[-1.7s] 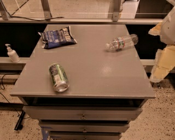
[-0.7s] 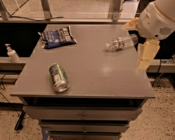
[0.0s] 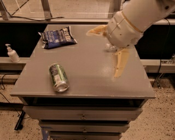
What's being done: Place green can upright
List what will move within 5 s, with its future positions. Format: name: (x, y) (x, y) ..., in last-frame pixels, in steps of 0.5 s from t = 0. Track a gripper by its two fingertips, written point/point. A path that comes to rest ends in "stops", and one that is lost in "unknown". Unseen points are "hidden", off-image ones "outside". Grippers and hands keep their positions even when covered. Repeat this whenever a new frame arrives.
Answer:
robot gripper: (114, 81)/(86, 34) (106, 86)/(76, 39) (104, 83)/(65, 38) (102, 74)/(55, 37) (93, 66)/(41, 41) (88, 63)/(33, 49) (84, 60)/(25, 57) (80, 58)/(27, 67) (82, 58)/(35, 70) (85, 61)/(41, 74) (84, 67)/(42, 79)

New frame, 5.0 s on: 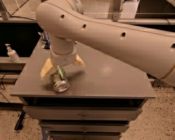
green can: (59, 77) (58, 76) (56, 75) (54, 71) (52, 68) (55, 74) (65, 76) (64, 65) (61, 54) (59, 58) (58, 59)
robot gripper: (84, 67)/(42, 79) (74, 69)/(44, 79) (65, 71)/(46, 78) (63, 67)/(44, 74) (61, 63)/(42, 71) (62, 68)/(44, 77) (68, 70)/(53, 79) (65, 60)/(51, 67) (60, 49)/(49, 53) (58, 53)/(47, 58) (57, 52)/(46, 60)

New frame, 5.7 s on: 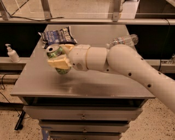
green can: (59, 59) (59, 61) (60, 64) (60, 67) stops
robot gripper: (58, 48)/(47, 61) (59, 50)/(49, 64) (60, 53)/(50, 66) (61, 55)/(50, 70) (67, 52)/(50, 78) (74, 47)/(51, 83) (72, 39)/(43, 87) (66, 29)/(29, 93) (64, 26)/(25, 95) (72, 18)/(37, 88) (94, 0)/(68, 72)

